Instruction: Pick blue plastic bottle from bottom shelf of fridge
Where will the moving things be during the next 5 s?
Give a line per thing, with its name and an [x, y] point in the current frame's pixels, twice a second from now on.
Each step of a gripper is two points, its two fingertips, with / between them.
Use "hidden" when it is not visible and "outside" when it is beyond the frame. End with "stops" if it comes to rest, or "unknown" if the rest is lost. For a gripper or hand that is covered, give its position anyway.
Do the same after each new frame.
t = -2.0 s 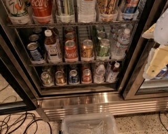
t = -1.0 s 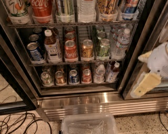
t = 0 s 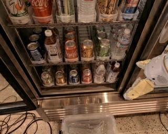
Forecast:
robot gripper: [125, 98]/[136, 64] [114, 96]/[129, 68] [109, 93]/[125, 68] [107, 92]/[123, 70] [104, 94]/[123, 74] [102, 93]/[122, 76] [101, 93]/[121, 76] [100, 92]/[121, 78] [100, 92]/[121, 78] [99, 91]/[120, 79] [99, 90]/[120, 79]

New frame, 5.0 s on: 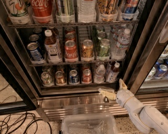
robot gripper: [99, 90]/[120, 79] [102, 85]/[119, 78] [103, 84]/[120, 77] [103, 83]/[121, 76] [103, 83]/[121, 76] [103, 83]/[121, 76] [103, 82]/[121, 76] [104, 82]/[121, 76] [104, 80]/[120, 75] [103, 79]/[120, 74] [102, 78]/[119, 73]

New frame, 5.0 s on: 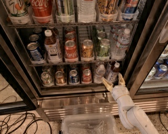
robot gripper: [102, 78]/[119, 73] [103, 77]/[120, 73] [104, 77]/[121, 74] [104, 77]/[122, 75] [104, 77]/[122, 75] [105, 76]/[122, 74] [108, 76]/[121, 75] [108, 72]/[121, 71] [107, 70]/[120, 68] [107, 69]/[119, 67] [107, 69]/[119, 67]

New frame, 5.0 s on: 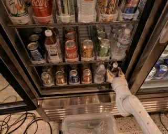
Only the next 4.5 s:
blue-labeled plastic tea bottle: [112, 72] [112, 73] [112, 73] [113, 73] [113, 74] [113, 74] [113, 74] [114, 75] [114, 77] [114, 79]
second plastic tea bottle: [110, 68] [110, 68] [110, 68] [110, 68] [110, 68] [110, 69] [111, 69] [112, 72] stops
robot gripper: [107, 69]/[119, 67] [107, 70]/[119, 68] [108, 70]/[119, 68] [108, 70]/[120, 68] [108, 70]/[120, 69] [108, 70]/[120, 68] [108, 70]/[120, 68] [108, 72]/[120, 68] [109, 75]/[121, 70] [109, 77]/[121, 72]

